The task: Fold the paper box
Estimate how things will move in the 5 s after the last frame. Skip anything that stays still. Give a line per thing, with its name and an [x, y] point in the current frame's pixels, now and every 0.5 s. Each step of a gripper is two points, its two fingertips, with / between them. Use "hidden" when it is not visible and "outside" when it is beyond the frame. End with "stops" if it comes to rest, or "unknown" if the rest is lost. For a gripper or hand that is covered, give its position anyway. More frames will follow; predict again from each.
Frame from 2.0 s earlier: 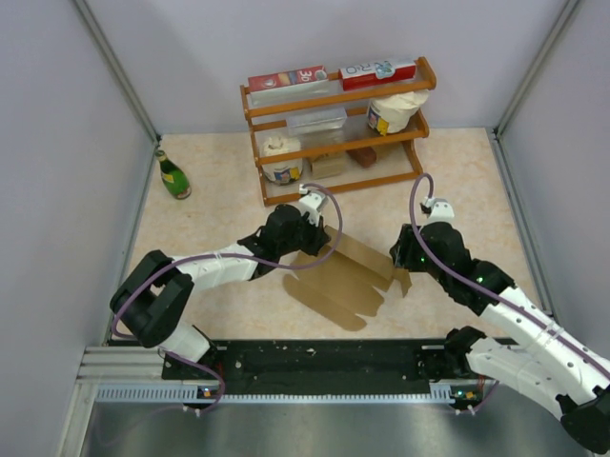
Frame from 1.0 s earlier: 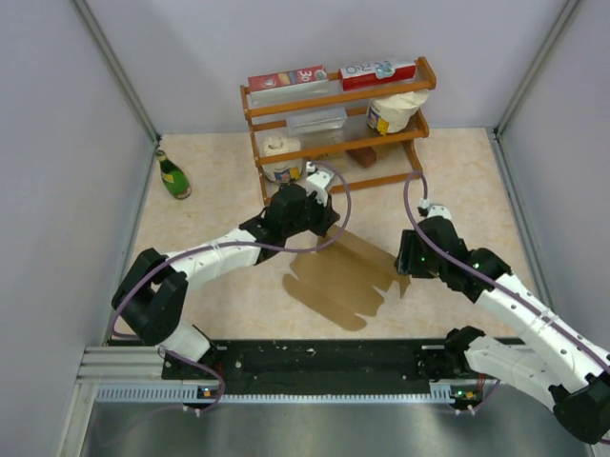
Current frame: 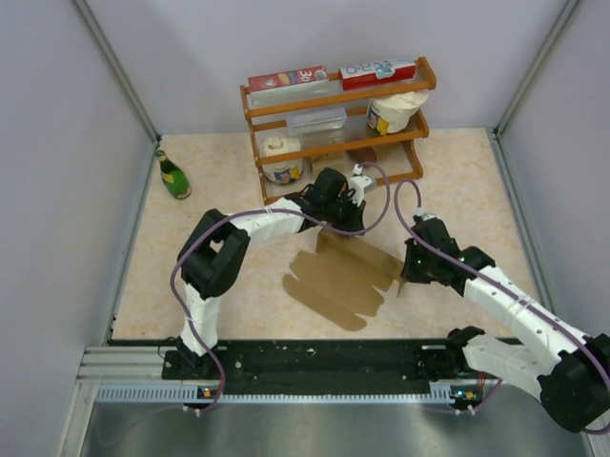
robot's left gripper: [363, 232]/[363, 232] [351, 228]/[351, 228] [340, 232]/[340, 232] [327, 238]/[327, 238] [322, 230]/[323, 230] [311, 217]/[318, 221] [300, 208]/[316, 216] [311, 207]/[326, 216] [309, 208]/[324, 217] [308, 207]/[323, 217] [317, 211]/[325, 217]
robot's right gripper: [403, 274]/[406, 274] [404, 266]/[404, 266] [395, 246]/[395, 246] [388, 239]/[389, 239] [385, 237]/[393, 233] [384, 229]/[396, 224] [383, 237]/[395, 234] [380, 253]/[391, 252] [380, 252]/[391, 251] [382, 250]/[395, 250] [384, 253]/[397, 253]

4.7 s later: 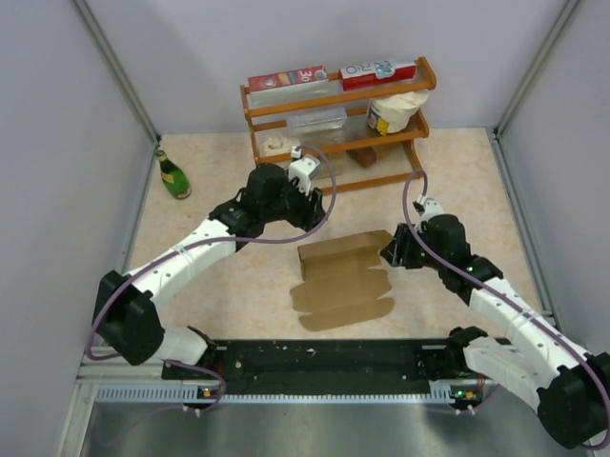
robot's left gripper: [312, 206]/[326, 216] [324, 219]/[327, 221] [334, 241]/[334, 241] [330, 244]/[330, 244] [329, 242]/[329, 242] [325, 242]/[325, 242] [322, 235]/[322, 235] stops
robot's right gripper: [382, 251]/[395, 251] [384, 252]/[397, 252] [388, 250]/[396, 252] [388, 250]/[392, 251] [386, 238]/[388, 239] [387, 233]/[388, 233] [395, 235]/[395, 235] [400, 231]/[400, 231] [406, 226]/[406, 226] [409, 231]/[409, 231] [408, 231]/[408, 231]

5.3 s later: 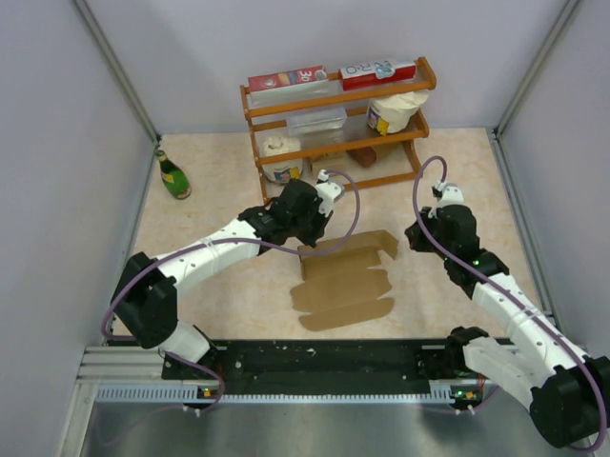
robot's right gripper: [408, 230]/[408, 230] [407, 231]/[407, 231] [401, 233]/[401, 233] [390, 237]/[390, 237] [380, 236]/[380, 236] [377, 238]/[377, 238] [373, 241]/[373, 241] [371, 239]/[371, 239] [367, 240]/[367, 240] stops

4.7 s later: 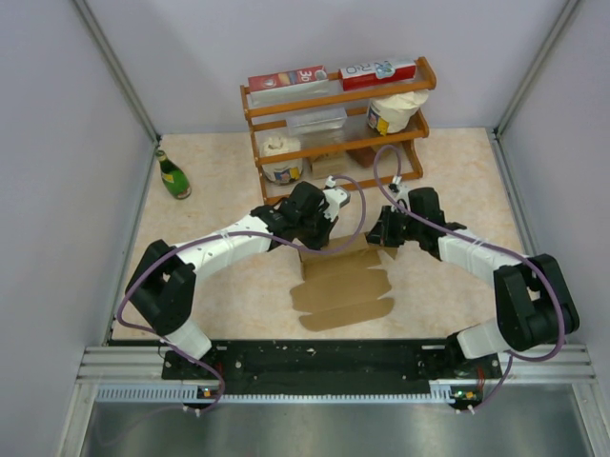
robot's right gripper: [364, 240]/[364, 240] [364, 243]/[364, 243] [366, 247]/[366, 247] [365, 248]/[365, 248] [363, 247]/[363, 247] [372, 247]/[372, 247] [386, 250]/[386, 250] [384, 254]/[384, 254] [377, 255]/[377, 255] [367, 255]/[367, 255] [358, 252]/[358, 252]

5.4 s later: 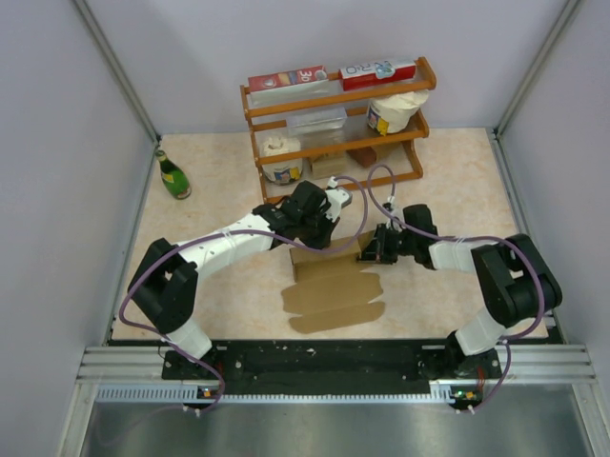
robot's right gripper: [356, 258]/[356, 258] [370, 249]/[370, 249] [379, 256]/[379, 256] [369, 257]/[369, 257] [360, 254]/[360, 254] [353, 259]/[353, 259] [353, 260]/[353, 260] [351, 261]/[351, 261] [347, 263]/[347, 263] [360, 258]/[360, 258] [388, 217]/[390, 217]

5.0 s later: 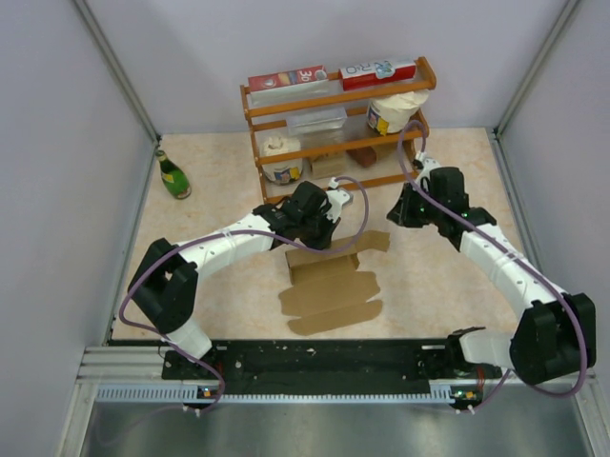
robot's right gripper: [389, 215]/[391, 215] [384, 223]/[385, 223] [384, 221]/[387, 221] [383, 220]/[401, 218] [386, 225]/[406, 220] [394, 214]/[417, 210] [382, 222]/[405, 215] [376, 230]/[391, 222] [372, 238]/[384, 231] [372, 242]/[378, 237] [378, 241]/[378, 241]

